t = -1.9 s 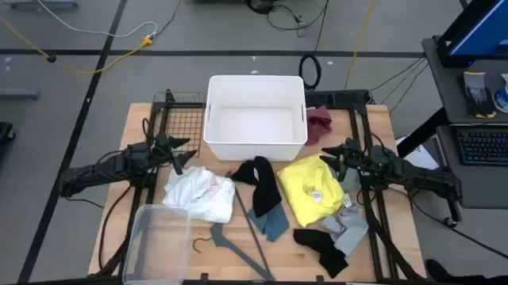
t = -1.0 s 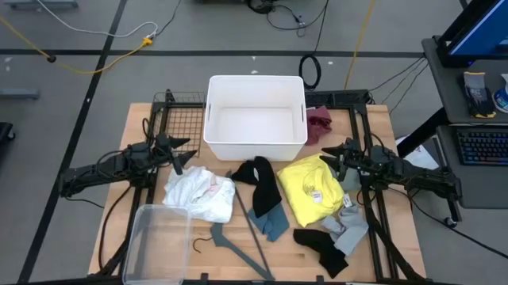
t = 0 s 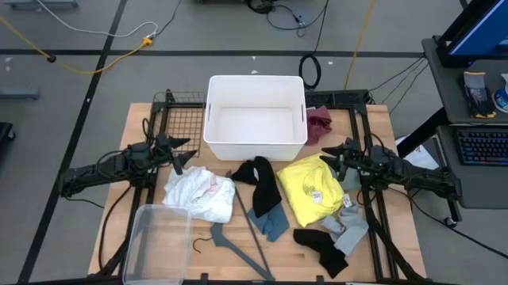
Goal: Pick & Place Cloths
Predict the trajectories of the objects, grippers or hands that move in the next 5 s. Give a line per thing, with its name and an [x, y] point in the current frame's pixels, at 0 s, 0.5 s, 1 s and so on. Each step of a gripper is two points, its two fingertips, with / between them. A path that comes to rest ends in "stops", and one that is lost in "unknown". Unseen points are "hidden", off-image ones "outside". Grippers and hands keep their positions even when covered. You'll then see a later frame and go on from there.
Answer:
robot's left gripper: [191, 140]/[197, 151] [191, 140]/[197, 151] [190, 139]/[197, 151] [182, 123]/[187, 134] [169, 119]/[178, 131] [163, 117]/[174, 127] stops
robot's right gripper: [319, 157]/[321, 151] [331, 140]/[330, 134] [336, 137]/[336, 130] [339, 134]/[337, 129] [320, 151]/[317, 143] [319, 178]/[319, 169] [340, 166]/[344, 158] [346, 169]/[352, 156] [342, 167]/[353, 152] [340, 165]/[355, 154] [335, 167]/[353, 159]

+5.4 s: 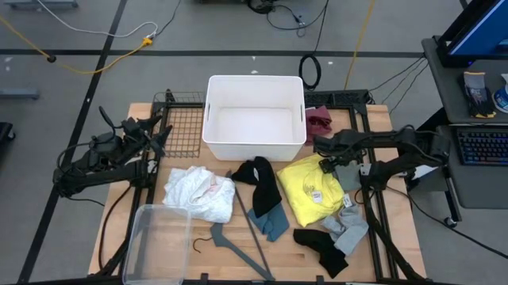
gray-green sock: [347, 173] [347, 173] [348, 174] [348, 174] [347, 174] [347, 173] [350, 154] [346, 139] [312, 135] [277, 131] [260, 124]
robot's left gripper: [163, 116]/[173, 126] [163, 116]/[173, 126] [163, 116]/[173, 126] [163, 116]/[173, 126] [164, 117]/[172, 124] [163, 116]/[171, 123] [157, 109]/[163, 115] [158, 108]/[161, 116] [188, 107]/[191, 118] [223, 111]/[230, 128] [249, 119]/[256, 139]
robot's right gripper: [336, 165]/[353, 157] [337, 165]/[354, 157] [335, 169]/[353, 162] [335, 169]/[352, 162] [344, 173]/[353, 171] [349, 172]/[349, 172] [351, 157]/[351, 157] [346, 106]/[346, 106] [304, 89]/[304, 89] [270, 111]/[270, 110] [260, 117]/[260, 117]

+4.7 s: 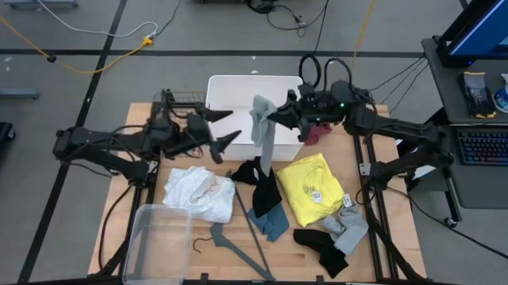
gray-green sock: [264, 129] [258, 126] [256, 138] [256, 140] [255, 140] [255, 139] [247, 145] [229, 156] [211, 168] [174, 204] [146, 241]
robot's left gripper: [235, 113]/[243, 131] [254, 122]/[260, 142] [247, 111]/[258, 129] [262, 122]/[270, 141] [264, 123]/[271, 142] [264, 123]/[271, 142] [270, 133]/[276, 147] [270, 151]/[270, 152] [233, 168]/[233, 169] [185, 215]/[185, 215] [158, 243]/[159, 243]
robot's right gripper: [264, 115]/[264, 115] [258, 121]/[258, 120] [256, 129]/[256, 129] [254, 133]/[254, 133] [254, 134]/[254, 133] [254, 133]/[254, 133] [254, 138]/[254, 137] [255, 142]/[254, 139] [257, 139]/[256, 132] [258, 132]/[258, 125] [258, 132]/[258, 125]

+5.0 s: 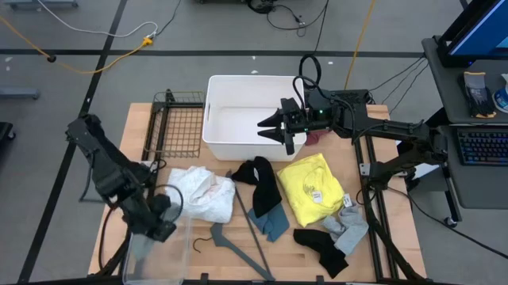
gray-green sock: [145, 241] [153, 248] [162, 251] [166, 253] stops
robot's left gripper: [159, 241]/[160, 241] [160, 250]/[160, 251] [160, 250]/[161, 250] [150, 253]/[159, 261] [163, 248]/[174, 252] [200, 190]/[206, 197] [223, 158]/[229, 171] [220, 159]/[225, 172] stops
robot's right gripper: [258, 132]/[258, 125] [258, 132]/[258, 125] [258, 133]/[258, 125] [258, 132]/[258, 125] [258, 132]/[258, 125] [276, 151]/[276, 144] [303, 191]/[300, 184] [300, 212]/[297, 205] [299, 224]/[297, 217] [310, 234]/[309, 227] [316, 249]/[317, 242]

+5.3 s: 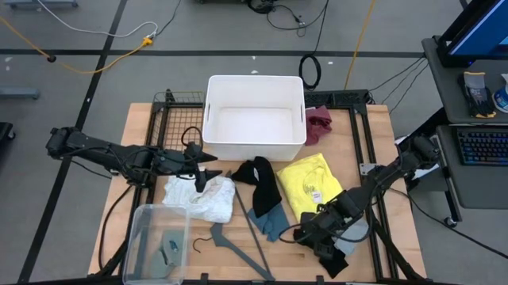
black sock: [324, 250] [324, 250] [324, 250] [324, 250] [324, 251] [325, 252] [326, 251] [322, 253] [311, 255] [282, 242] [262, 219]
robot's right gripper: [317, 246]/[317, 240] [315, 247]/[315, 243] [315, 242]/[315, 239] [314, 238]/[314, 237] [319, 252]/[322, 247] [313, 242]/[317, 237] [319, 237]/[322, 234] [320, 236]/[320, 236] [300, 246]/[300, 246] [279, 240]/[279, 240] [270, 219]/[270, 219]

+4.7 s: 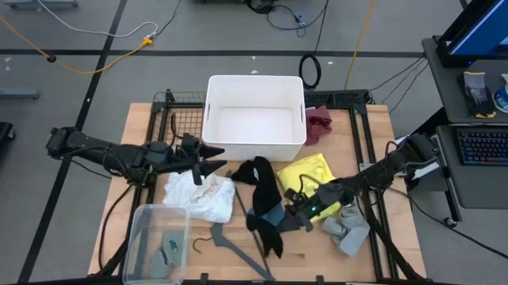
black sock: [267, 233] [260, 210] [255, 179] [255, 177] [256, 175] [257, 177] [257, 177] [246, 187] [211, 211] [165, 229] [137, 226]
robot's left gripper: [225, 151]/[227, 161] [228, 154]/[227, 166] [243, 157]/[244, 174] [249, 156]/[253, 174] [253, 155]/[258, 171] [258, 162]/[260, 178] [261, 166]/[261, 174] [252, 180]/[252, 180] [215, 199]/[215, 199] [170, 221]/[170, 221] [159, 218]/[159, 218]
robot's right gripper: [273, 230]/[273, 230] [270, 209]/[270, 209] [268, 179]/[268, 179] [269, 173]/[269, 173] [268, 172]/[268, 172] [268, 174]/[268, 174] [262, 168]/[262, 168] [272, 177]/[270, 176] [282, 187]/[278, 186] [281, 187]/[278, 186] [273, 189]/[270, 188]

